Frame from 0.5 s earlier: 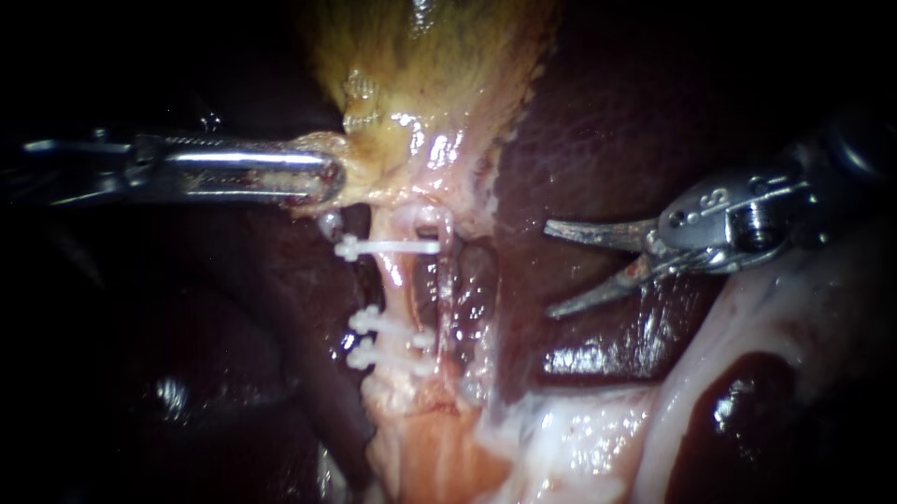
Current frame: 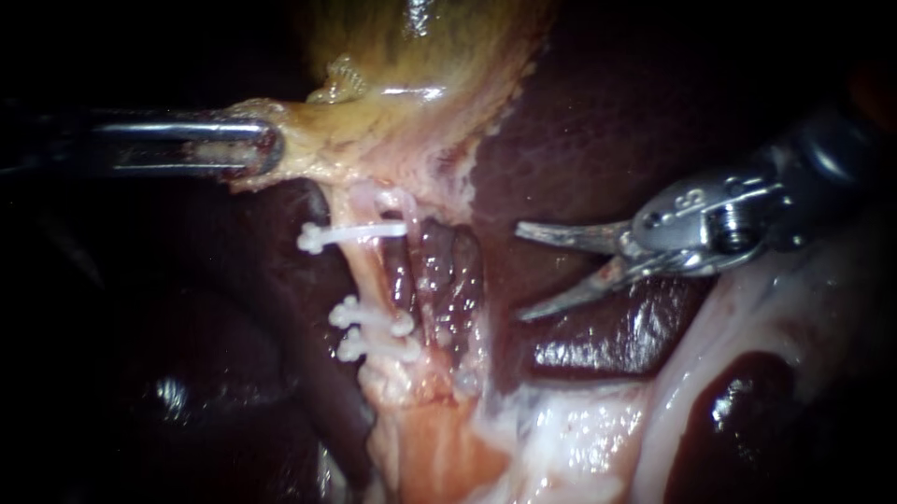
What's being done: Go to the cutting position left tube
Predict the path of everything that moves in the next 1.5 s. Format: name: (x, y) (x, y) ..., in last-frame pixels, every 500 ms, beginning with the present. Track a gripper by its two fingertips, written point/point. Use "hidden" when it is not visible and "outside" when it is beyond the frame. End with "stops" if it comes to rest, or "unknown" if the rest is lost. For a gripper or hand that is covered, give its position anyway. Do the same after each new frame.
right gripper: (517, 228)/(520, 318) (394, 269)/(388, 351) (362, 259)/(345, 325) (305, 268)/(302, 336)

